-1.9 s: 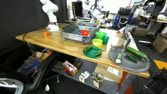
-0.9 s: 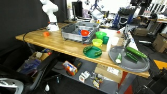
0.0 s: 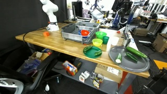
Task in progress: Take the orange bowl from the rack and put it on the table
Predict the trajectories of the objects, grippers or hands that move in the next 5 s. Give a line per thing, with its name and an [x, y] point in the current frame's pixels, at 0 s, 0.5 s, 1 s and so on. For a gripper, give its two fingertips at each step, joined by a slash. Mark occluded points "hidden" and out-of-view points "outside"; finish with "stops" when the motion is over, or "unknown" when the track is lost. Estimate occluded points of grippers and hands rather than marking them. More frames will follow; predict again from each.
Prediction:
gripper: [122, 18]/[114, 18] [121, 17]/[113, 17] [108, 15]/[101, 16] [95, 20]/[89, 23] [94, 22]/[88, 24] [94, 21]/[87, 24] [90, 25]/[85, 27] [88, 29]/[83, 32] [88, 32]/[83, 35] [87, 34]/[83, 36] [85, 34]/[83, 35]

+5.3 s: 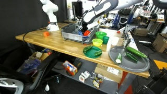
orange bowl: [87, 33] [85, 29] [88, 24] [91, 19] [100, 26] [110, 34] [110, 39] [105, 42] [105, 44] [105, 46] [105, 47]
gripper: [84, 34]/[83, 34] [82, 30]/[81, 30] [81, 20]/[81, 20] [86, 19]/[86, 19] [95, 30]/[95, 30] [110, 37]/[109, 37] [106, 38]/[105, 38] [101, 42]/[100, 42] [101, 43]/[100, 43] [101, 46]/[100, 46] [102, 46]/[100, 47]

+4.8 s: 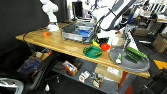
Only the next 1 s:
gripper: [101, 46]/[100, 46] [102, 45]/[97, 46] [102, 37]/[93, 38]

